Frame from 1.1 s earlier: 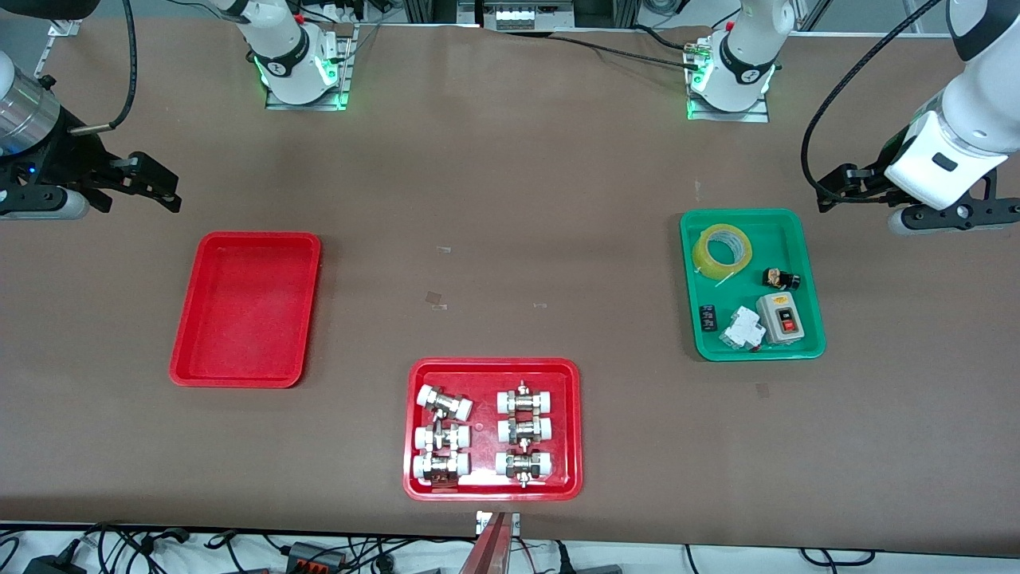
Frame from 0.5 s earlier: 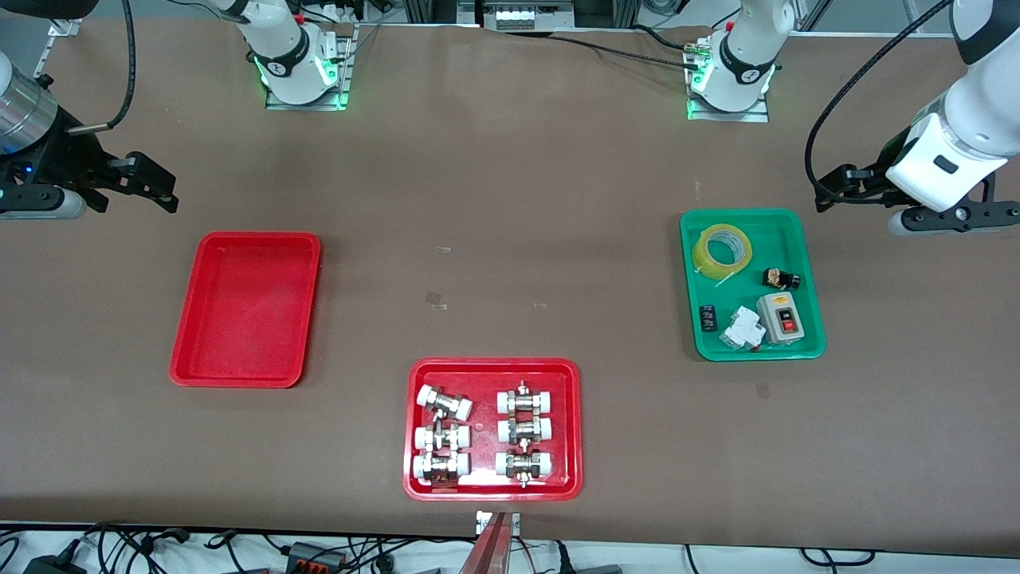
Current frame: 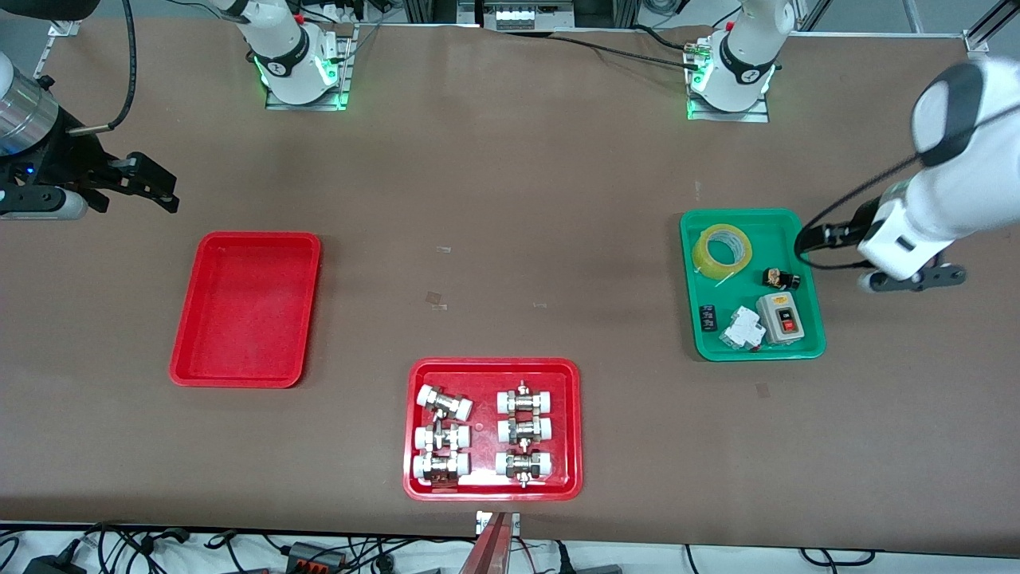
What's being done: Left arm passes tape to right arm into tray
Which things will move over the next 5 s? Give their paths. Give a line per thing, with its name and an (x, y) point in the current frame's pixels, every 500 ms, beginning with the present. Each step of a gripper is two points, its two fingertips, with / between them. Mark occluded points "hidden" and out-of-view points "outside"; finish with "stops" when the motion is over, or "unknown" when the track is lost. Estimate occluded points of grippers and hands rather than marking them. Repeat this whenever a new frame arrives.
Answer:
yellow tape roll: (722, 250) (722, 250) (722, 250) (712, 251) (699, 253) (675, 255) (584, 261) (493, 267) (421, 274) (423, 281) (423, 284)
robot's left gripper: (801, 247)/(854, 242) (745, 246)/(788, 243) (714, 248)/(752, 245) (718, 249)/(745, 247) (730, 252)/(739, 251) (685, 254)/(696, 253) (567, 288)/(578, 287) (481, 285)/(491, 285) (433, 273)/(443, 275) (442, 287)/(452, 290) (439, 288)/(450, 291)
robot's right gripper: (103, 201)/(168, 202) (104, 201)/(169, 202) (104, 201)/(169, 202) (105, 201)/(169, 202) (105, 201)/(169, 202) (105, 201)/(170, 202) (111, 202)/(175, 202) (164, 212)/(218, 209) (271, 262)/(307, 251) (357, 277)/(392, 262) (387, 296)/(423, 281)

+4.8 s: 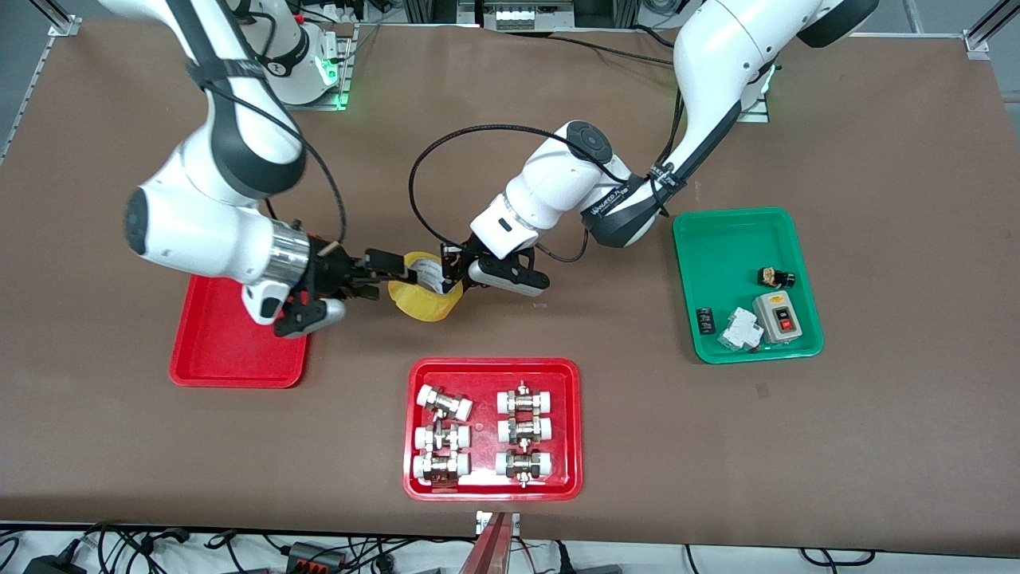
yellow tape roll: (424, 285) (421, 282) (418, 285) (387, 310) (316, 317) (275, 318) (249, 322) stops
robot's left gripper: (442, 289)/(453, 292) (434, 284)/(445, 287) (432, 289)/(443, 292) (470, 314)/(508, 318) (616, 281)/(666, 269) (797, 235)/(855, 224) (813, 237)/(869, 230) (835, 240)/(895, 236) (853, 243)/(919, 235) (831, 219)/(891, 211) (836, 213)/(895, 207)
robot's right gripper: (376, 291)/(412, 276) (390, 298)/(423, 284) (396, 300)/(421, 288) (393, 304)/(414, 295) (318, 314)/(332, 307) (275, 300)/(276, 300) (273, 297)/(273, 296) (261, 300)/(267, 294) (181, 295)/(222, 274) (178, 240)/(234, 229) (146, 189)/(207, 185)

